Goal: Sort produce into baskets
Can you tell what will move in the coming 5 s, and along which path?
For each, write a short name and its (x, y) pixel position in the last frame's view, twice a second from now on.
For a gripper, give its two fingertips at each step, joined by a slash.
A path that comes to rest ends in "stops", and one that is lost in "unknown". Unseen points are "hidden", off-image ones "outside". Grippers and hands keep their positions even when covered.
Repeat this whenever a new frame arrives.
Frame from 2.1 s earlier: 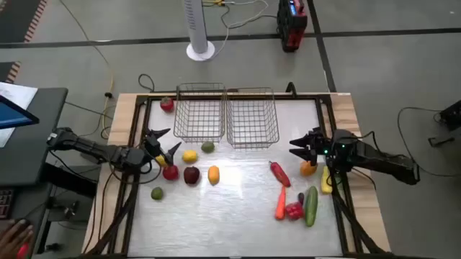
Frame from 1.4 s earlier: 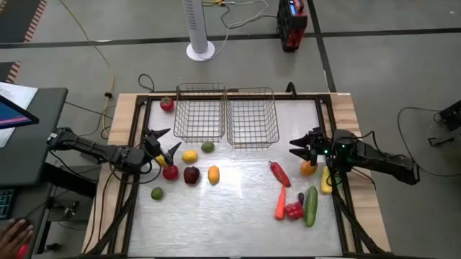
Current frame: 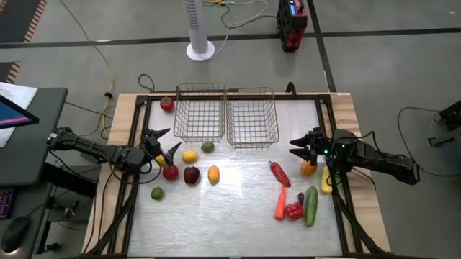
robot's left gripper: (171, 130)/(181, 142) (171, 130)/(181, 142) (171, 130)/(181, 142) (171, 130)/(181, 142) (171, 130)/(181, 142) (170, 126)/(181, 139) (168, 124)/(176, 132) (179, 135)/(181, 148) (177, 132)/(182, 143) (179, 134)/(181, 147) (183, 123)/(189, 139)
robot's right gripper: (289, 151)/(289, 142) (289, 151)/(289, 142) (289, 151)/(289, 142) (289, 151)/(289, 142) (289, 151)/(289, 142) (289, 151)/(289, 142) (289, 151)/(289, 142) (289, 150)/(289, 142) (289, 149)/(289, 143) (288, 156)/(287, 147) (279, 161)/(278, 150)

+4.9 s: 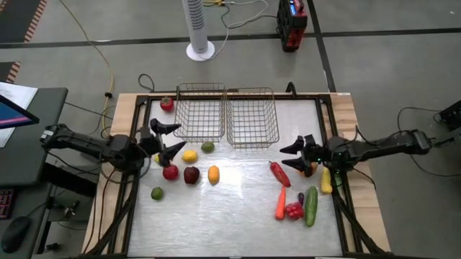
red chili pepper: (279, 173) (279, 173) (279, 173) (279, 173) (280, 173) (282, 173) (282, 173) (281, 172) (270, 152) (259, 133) (250, 117)
robot's left gripper: (181, 125)/(187, 141) (202, 125)/(208, 144) (191, 125)/(198, 145) (185, 126)/(193, 145) (185, 126)/(193, 145) (185, 127)/(193, 145) (185, 127)/(193, 145) (184, 126)/(192, 144) (183, 125)/(192, 143) stops
robot's right gripper: (281, 161)/(279, 150) (271, 162)/(275, 149) (273, 171)/(279, 158) (279, 174)/(285, 164) (277, 175)/(283, 165) (272, 179)/(278, 168) (274, 178)/(278, 167) (274, 175)/(276, 169) (248, 155)/(250, 147) (246, 124)/(250, 114) (236, 150)/(238, 136)

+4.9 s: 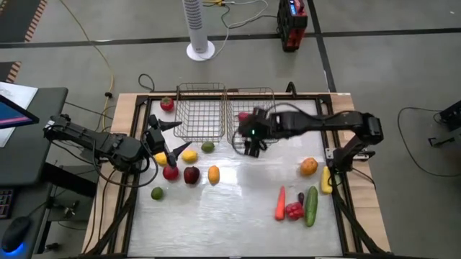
orange mango: (213, 175) hidden hidden hidden hidden hidden (222, 143) (235, 135) (212, 119) (207, 110) (213, 129)
robot's left gripper: (182, 123)/(191, 141) (184, 125)/(192, 144) (184, 126)/(192, 145) (176, 124)/(184, 143) (176, 124)/(184, 142) (176, 124)/(184, 142) (177, 125)/(184, 143) (178, 126)/(185, 144) (178, 126)/(185, 144) (177, 126)/(184, 143) (181, 132)/(186, 150)
robot's right gripper: (241, 141)/(244, 128) (220, 179)/(219, 163) (213, 185)/(209, 167) (216, 183)/(212, 166) (215, 181)/(212, 170) (219, 170)/(217, 158) (226, 151)/(226, 138) (239, 144)/(241, 131) (214, 125)/(217, 113) (209, 119)/(213, 106) (222, 132)/(226, 115)

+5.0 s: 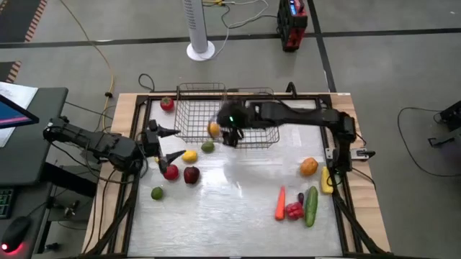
robot's left gripper: (181, 132)/(186, 150) (202, 146)/(206, 165) (196, 170)/(199, 183) (191, 166)/(197, 178) (189, 167)/(195, 181) (190, 169)/(192, 186) (188, 167)/(190, 185) (187, 167)/(189, 184) (203, 156)/(206, 172) (206, 127)/(210, 142) (204, 119)/(211, 134)
robot's right gripper: (222, 132)/(226, 115) (252, 162)/(258, 146) (260, 179)/(266, 163) (257, 183)/(263, 167) (255, 184)/(261, 168) (255, 184)/(261, 168) (255, 184)/(261, 168) (254, 183)/(260, 168) (256, 180)/(263, 165) stops

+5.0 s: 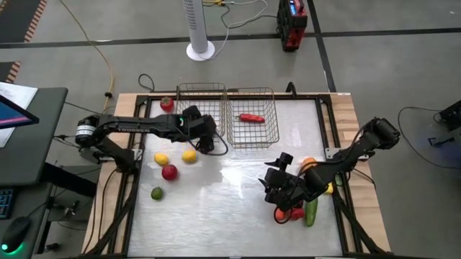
yellow lemon: (189, 156) (189, 156) (189, 156) hidden hidden hidden hidden (201, 114) hidden hidden (193, 137)
robot's left gripper: (204, 119)/(211, 134) (194, 117)/(201, 134) (192, 147)/(195, 166) (189, 148)/(193, 165) (188, 149)/(191, 161) (189, 154)/(190, 159) (198, 147)/(199, 153) (199, 114)/(202, 121) (194, 122)/(198, 137) (180, 165)/(183, 180) (173, 161)/(180, 177)
robot's right gripper: (259, 179)/(265, 163) (259, 179)/(265, 163) (257, 179)/(264, 164) (257, 180)/(263, 164) (257, 180)/(263, 164) (257, 180)/(263, 164) (257, 180)/(263, 164) (257, 180)/(263, 164) (261, 172)/(268, 155) (266, 162)/(274, 144) (264, 164)/(272, 146)

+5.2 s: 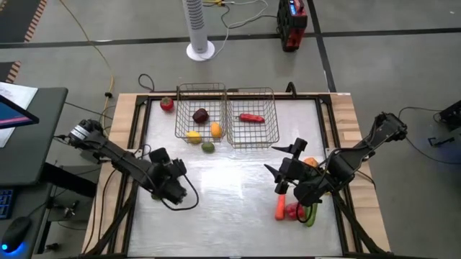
bright red apple: hidden hidden hidden hidden (202, 164) (204, 126) (202, 121) (204, 127) stops
robot's left gripper: (171, 162)/(177, 177) (169, 162)/(174, 177) (165, 164)/(170, 178) (177, 164)/(180, 176) (202, 162)/(202, 176) (199, 113)/(206, 124) (191, 109)/(201, 125) (166, 140)/(173, 156) (157, 147)/(163, 161) (156, 152)/(163, 166) (161, 156)/(164, 163)

